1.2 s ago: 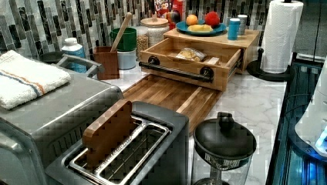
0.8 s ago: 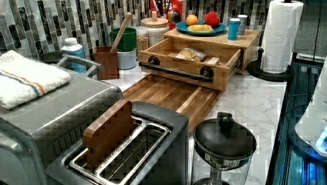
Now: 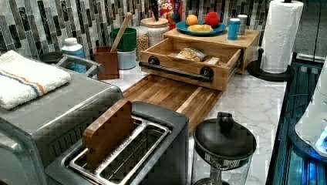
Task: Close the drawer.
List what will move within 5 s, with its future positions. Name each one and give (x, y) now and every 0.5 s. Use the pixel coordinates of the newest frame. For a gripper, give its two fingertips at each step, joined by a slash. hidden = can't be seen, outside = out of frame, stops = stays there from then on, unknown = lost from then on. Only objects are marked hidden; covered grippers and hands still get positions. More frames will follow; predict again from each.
wooden drawer with black handle: (190, 62) (190, 62) (190, 62) (190, 62) (190, 62) (190, 62) (190, 62) (192, 60) (197, 56) (204, 51) (207, 48)
black robot gripper: (156, 21)/(177, 19) (153, 29)/(173, 25) (152, 41)/(162, 37) (155, 56)/(157, 54) (164, 78)/(166, 77) (174, 89)/(177, 88) (177, 86)/(180, 85) (176, 78)/(178, 78) (182, 74)/(184, 73) (190, 67)/(192, 67) (195, 62)/(197, 62)

